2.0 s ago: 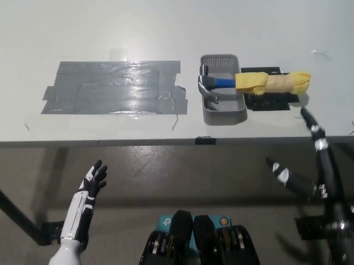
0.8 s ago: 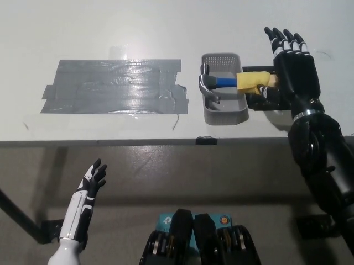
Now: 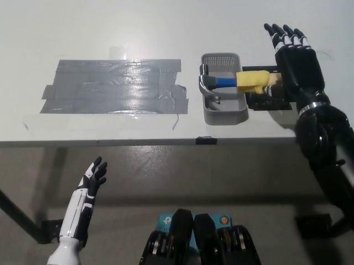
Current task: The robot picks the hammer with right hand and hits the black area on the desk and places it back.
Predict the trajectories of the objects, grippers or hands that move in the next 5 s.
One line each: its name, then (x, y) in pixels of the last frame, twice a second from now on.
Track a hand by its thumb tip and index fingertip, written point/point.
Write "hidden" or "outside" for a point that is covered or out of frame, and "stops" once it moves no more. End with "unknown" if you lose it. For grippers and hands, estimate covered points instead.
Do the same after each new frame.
claw hammer with yellow-wrapped handle: (255, 83) (255, 83) (255, 83) (255, 83) (255, 83) (255, 83) (255, 83) (257, 82) (257, 81) (255, 71) (273, 45)
left robot hand: (105, 170)/(100, 157) (107, 169)/(102, 156) (109, 169)/(105, 156) (111, 168)/(107, 155) (112, 169)/(108, 155) (111, 174)/(108, 155) (110, 176)/(107, 155) (109, 176)/(107, 155) (110, 178)/(108, 156) stops
right robot hand: (264, 89)/(265, 25) (268, 74)/(270, 1) (266, 108)/(262, 49) (268, 113)/(259, 55) (262, 103)/(255, 44) (263, 104)/(255, 48) (262, 104)/(254, 48) (269, 104)/(258, 59) (271, 100)/(261, 66) (264, 93)/(263, 53) (277, 76)/(285, 34)

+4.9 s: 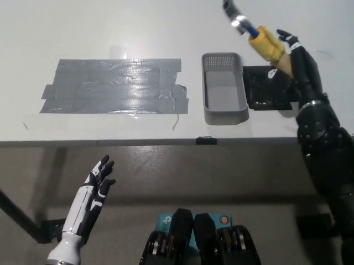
claw hammer with yellow-wrapped handle: (267, 44) (300, 49) (340, 55) (331, 67) (322, 87) (318, 98) hidden (304, 99) (307, 102) (311, 72) (309, 64)
left robot hand: (108, 181)/(108, 156) (113, 181)/(108, 157) (113, 181)/(107, 157) (114, 176)/(105, 150) (113, 175)/(104, 150) (110, 174)/(103, 150) (109, 173)/(103, 149) (107, 173)/(102, 149) (102, 173)/(100, 149) (101, 175)/(98, 150) (100, 176)/(97, 151)
right robot hand: (270, 75)/(278, 31) (304, 81)/(311, 42) (353, 84)/(353, 59) (347, 97)/(351, 65) (336, 113)/(342, 84) (329, 122)/(336, 96) outside (317, 126)/(322, 97) (323, 127)/(322, 97) (322, 99)/(329, 70) (313, 85)/(326, 58)

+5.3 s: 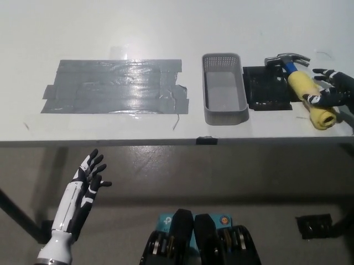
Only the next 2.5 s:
right robot hand: (304, 97)/(314, 71) (309, 83)/(337, 41) (294, 86)/(333, 36) (270, 160)/(307, 102) (270, 197)/(304, 144) (266, 192)/(305, 140)

